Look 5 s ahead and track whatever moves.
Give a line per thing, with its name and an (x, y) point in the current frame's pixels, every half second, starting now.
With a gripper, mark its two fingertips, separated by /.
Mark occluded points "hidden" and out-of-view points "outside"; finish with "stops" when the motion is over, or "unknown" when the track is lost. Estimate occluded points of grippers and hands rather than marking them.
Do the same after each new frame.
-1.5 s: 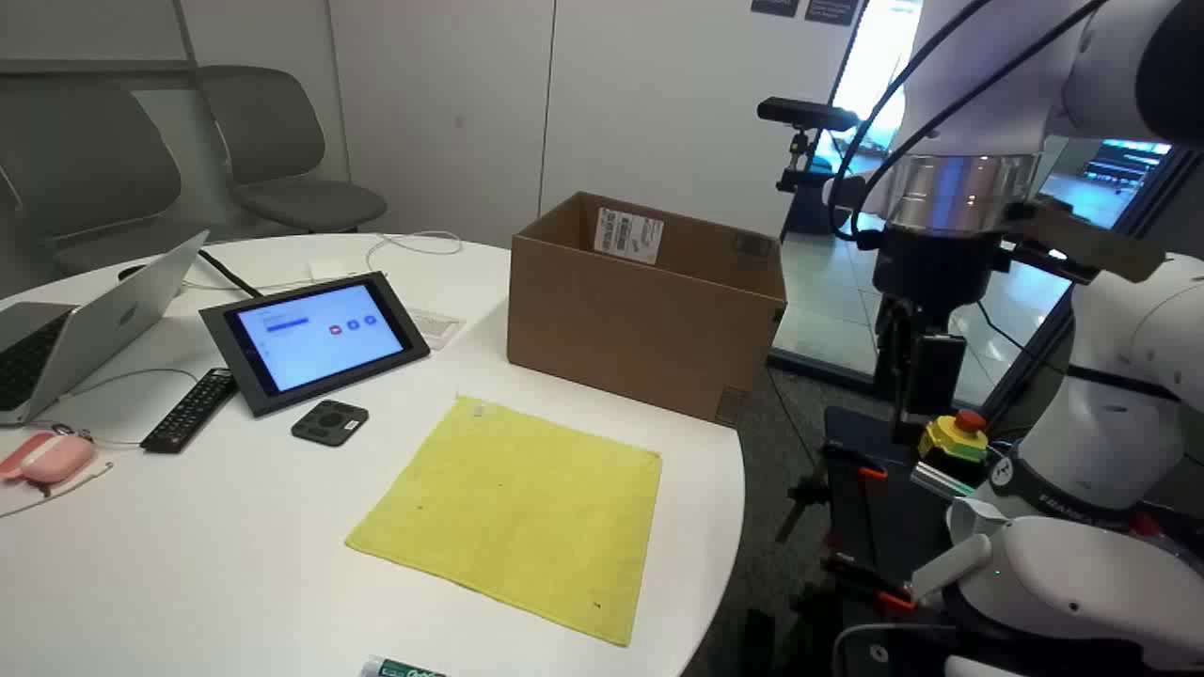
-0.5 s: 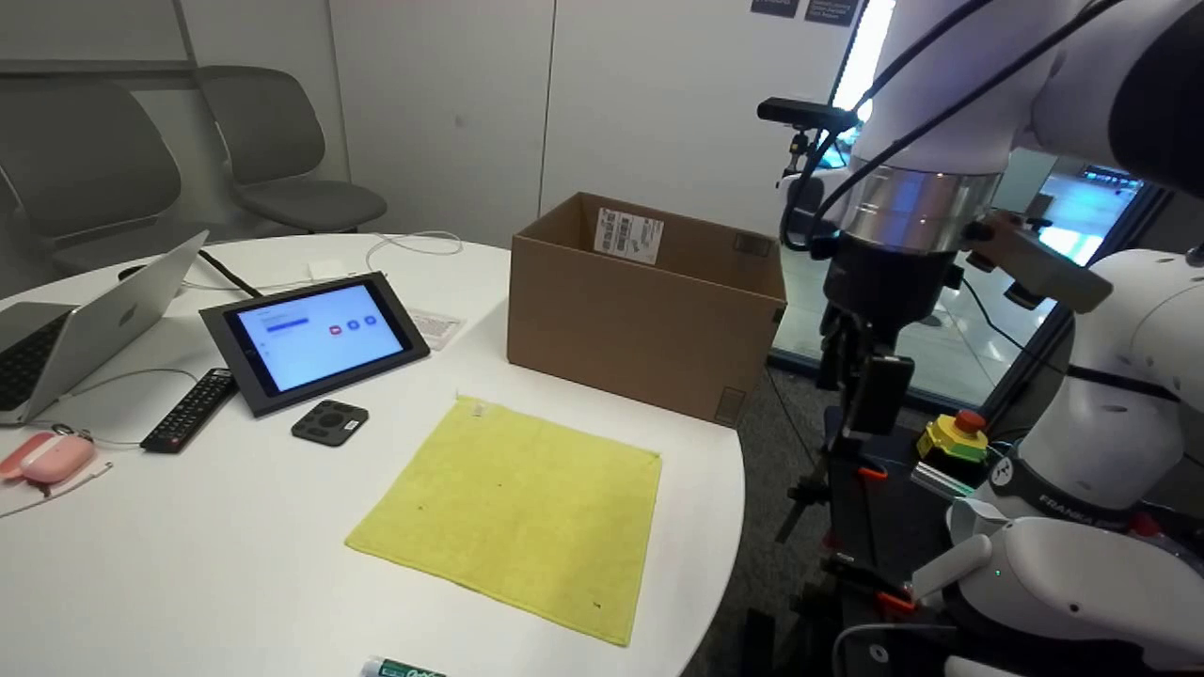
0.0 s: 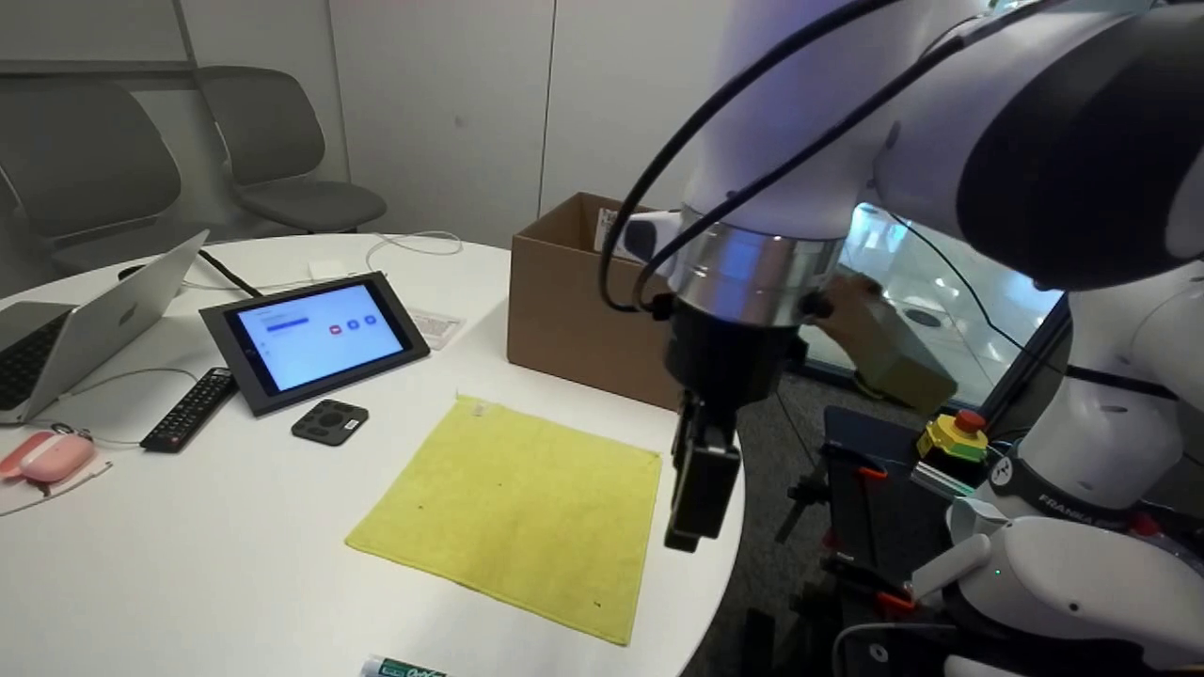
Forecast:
green marker: (414, 673) hidden hidden hidden hidden hidden hidden hidden (398, 571) (491, 527) (538, 496)
gripper: (682, 453)/(681, 537) (567, 597)/outside outside (438, 653)/outside (447, 643)/outside (443, 674)/outside outside (398, 653)/(390, 670) (416, 574)/(405, 586) (517, 523)/(508, 530) (553, 491)/(544, 497)

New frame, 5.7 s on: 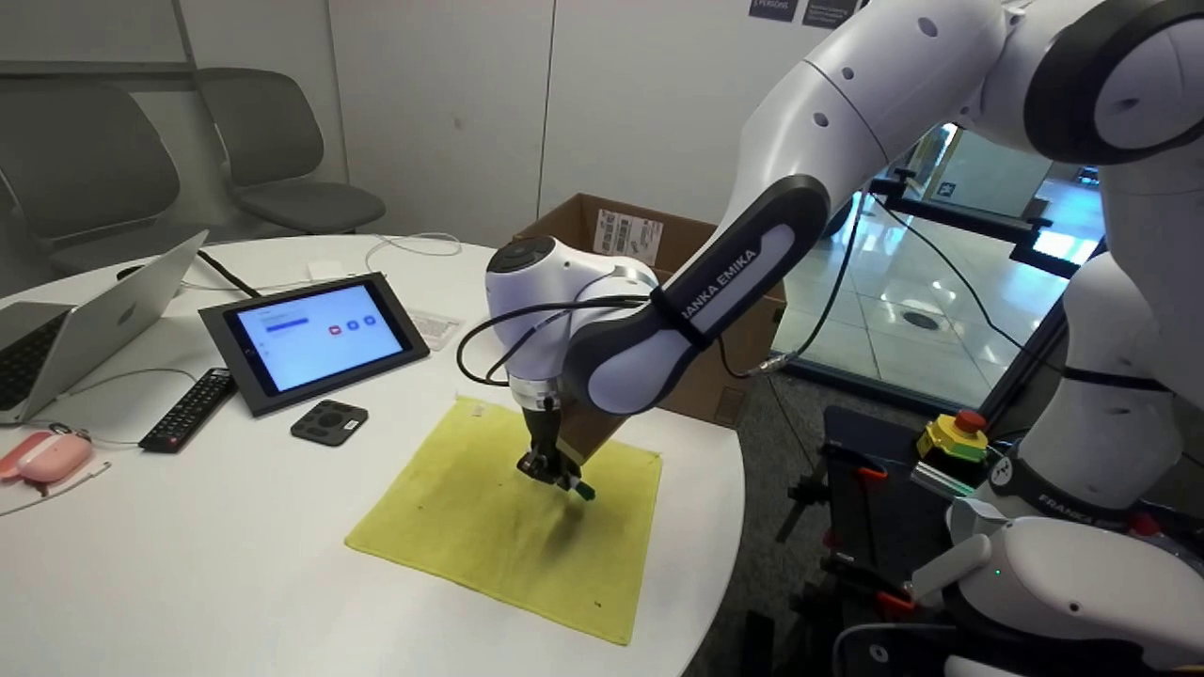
gripper: (572, 476)/(565, 483) (561, 476)/(553, 485) (573, 466)/(544, 501) (585, 459)/(543, 496) (641, 455)/(595, 477) (675, 458)/(627, 471) (683, 465)/(633, 469) (676, 479)/(647, 481) (662, 483)/(660, 483) (649, 479)/(646, 479) (610, 489)/(607, 490)

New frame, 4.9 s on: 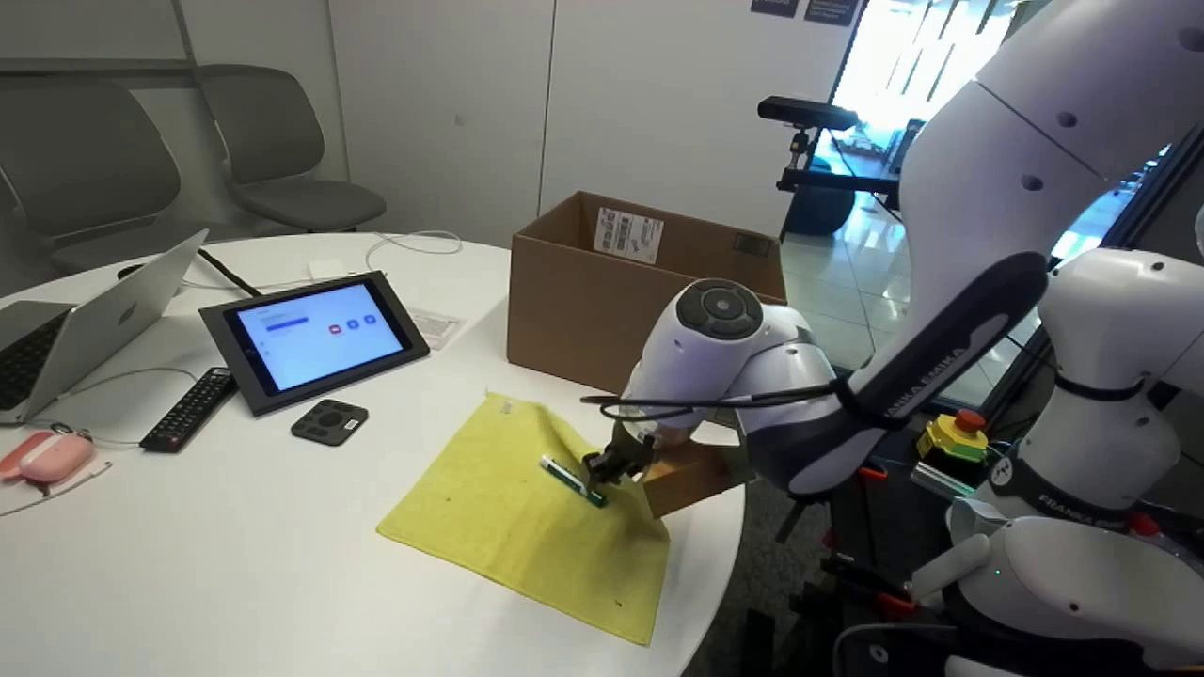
yellow cloth: (538, 515) (528, 534) (532, 555) stops
gripper: (615, 482)/(612, 483) (588, 570)/(586, 572) (586, 620)/(581, 626) (577, 594)/(546, 645) (549, 516)/(494, 572) (516, 469)/(454, 504) (495, 477)/(435, 511) (479, 478)/(423, 521) (467, 471)/(417, 516) (461, 482)/(414, 528) (454, 486)/(428, 512)

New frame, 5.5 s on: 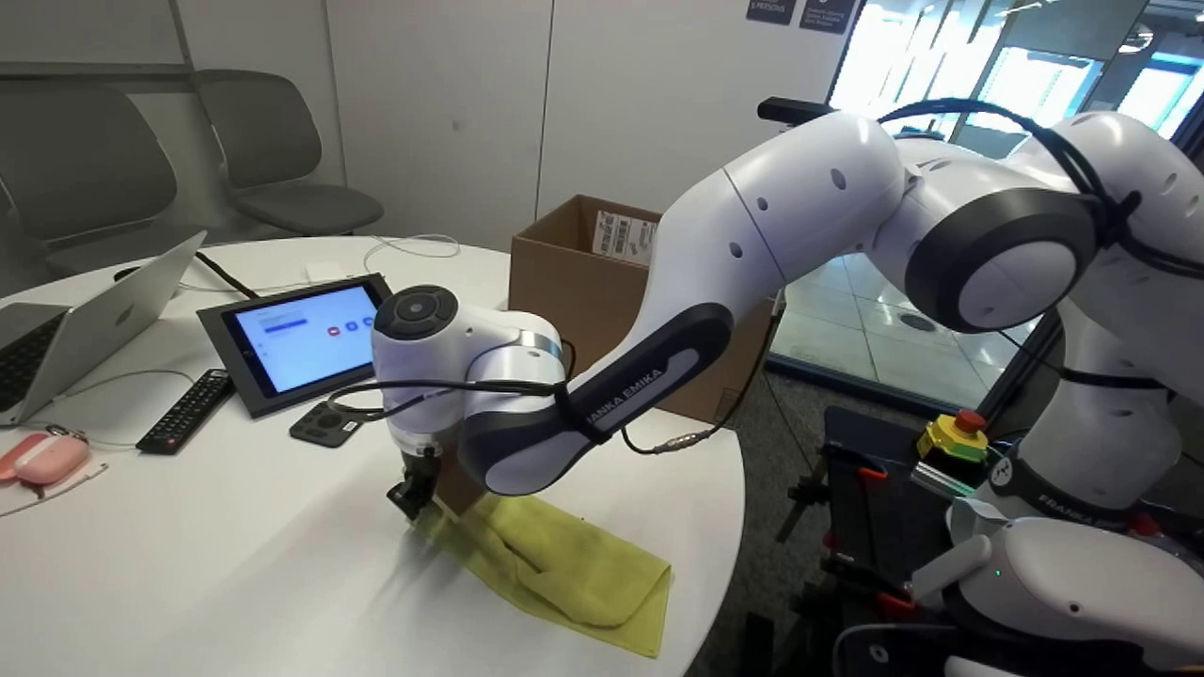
yellow cloth: (542, 555) (542, 553) (572, 560) (614, 575) (657, 602) (661, 635) (623, 615) (574, 582) (525, 549) (495, 531) (500, 543)
gripper: (444, 492)/(438, 498) (462, 486)/(456, 491) (511, 504)/(510, 505) (569, 489)/(567, 489) (634, 528)/(633, 529) (637, 589)/(635, 590) (628, 590)/(626, 591) (571, 558)/(568, 558) (510, 494)/(508, 494) (485, 475)/(483, 475) (476, 470)/(476, 470)

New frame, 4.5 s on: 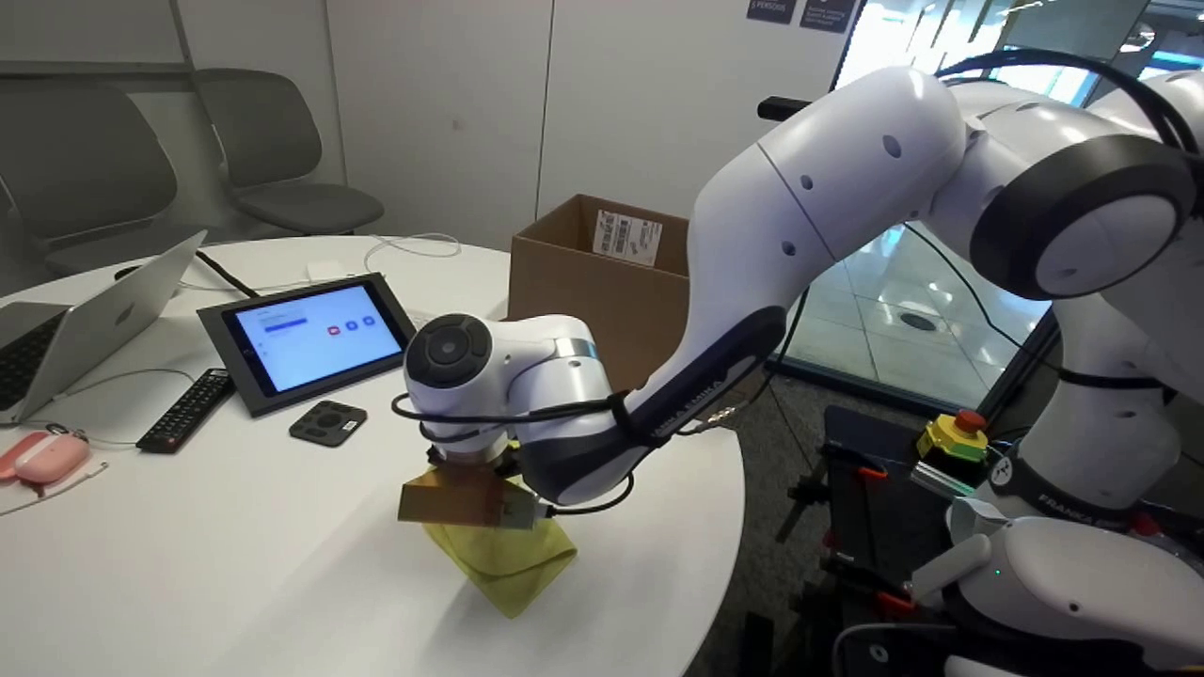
yellow cloth: (495, 530) (497, 540) (538, 594) (532, 608) (527, 622) (527, 618) (527, 615) stops
gripper: (486, 475)/(484, 475) (475, 470)/(475, 470) (508, 531)/(506, 531) (537, 580)/(516, 585) (554, 601)/(486, 632) (582, 593)/(508, 637) (611, 588)/(561, 652) (621, 585)/(600, 661) (623, 588)/(614, 658) (620, 611)/(616, 641) (623, 619)/(623, 620)

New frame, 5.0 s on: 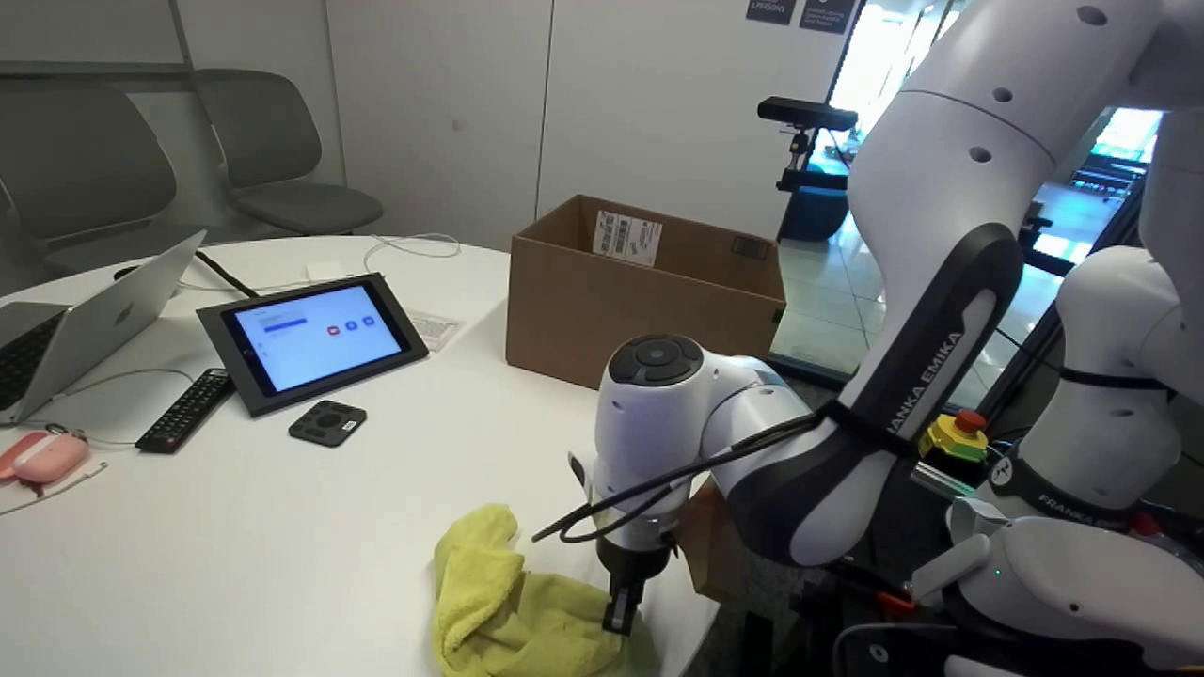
yellow cloth: (523, 607) (523, 605) (497, 599) (453, 580) (407, 560) (414, 558) (452, 566) (488, 561) (524, 555) (517, 553) (498, 565)
gripper: (623, 619)/(623, 620) (613, 611)/(612, 613) (554, 599)/(554, 599) (502, 562)/(500, 563) (445, 528)/(443, 528) (452, 535)/(451, 536) (532, 548)/(530, 548) (602, 530)/(601, 531) (615, 524)/(614, 525) (541, 548)/(539, 549) (505, 596)/(502, 598)

